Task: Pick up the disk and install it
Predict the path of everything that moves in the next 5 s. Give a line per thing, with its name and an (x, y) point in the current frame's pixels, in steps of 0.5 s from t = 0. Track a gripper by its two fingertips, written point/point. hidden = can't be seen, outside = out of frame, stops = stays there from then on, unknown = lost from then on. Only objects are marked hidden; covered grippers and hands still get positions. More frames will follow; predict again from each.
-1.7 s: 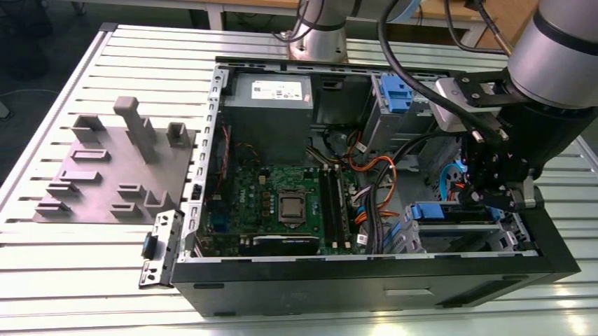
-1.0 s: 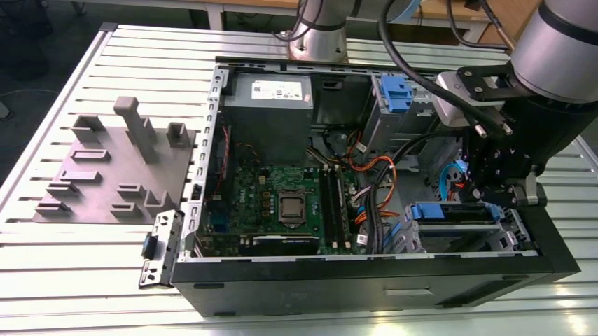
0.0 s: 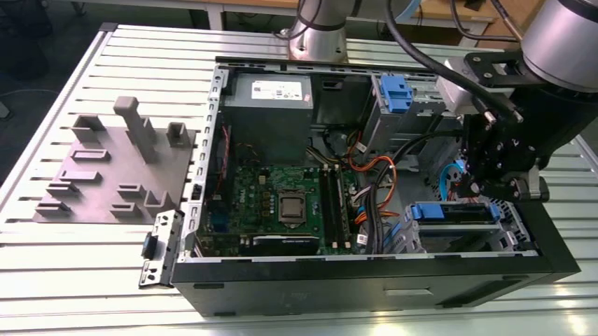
gripper: (467, 192)/(467, 193) (466, 190)/(466, 190) (469, 185)/(469, 186) (469, 180)/(469, 180) (466, 174)/(466, 175) (465, 171)/(465, 171) (466, 171)/(466, 171) (466, 171)/(468, 176) (466, 173)/(469, 179) stops

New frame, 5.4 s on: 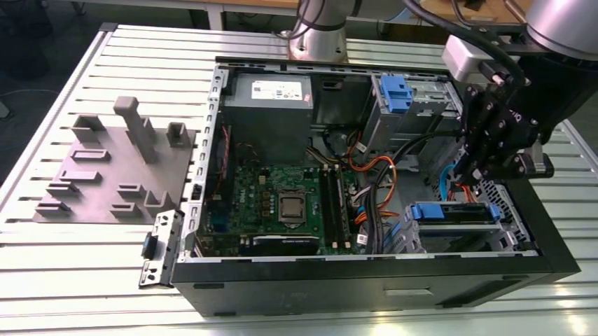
gripper: (463, 173)/(468, 183) (462, 175)/(467, 185) (461, 176)/(466, 185) (463, 179)/(464, 183) (463, 179)/(464, 183) (462, 184)/(464, 187) (461, 185)/(462, 189) stops

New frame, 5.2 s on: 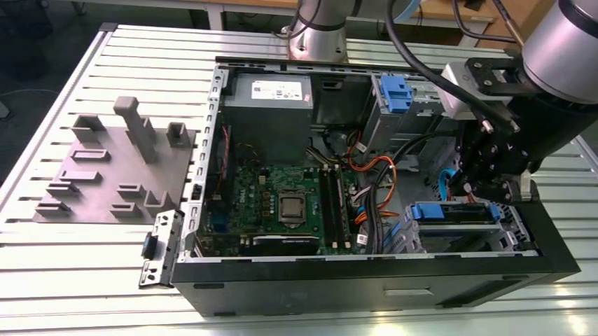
gripper: (458, 187)/(459, 191) (458, 191)/(459, 195) (458, 194)/(460, 198) (459, 197)/(460, 201) (459, 199)/(461, 203) stops

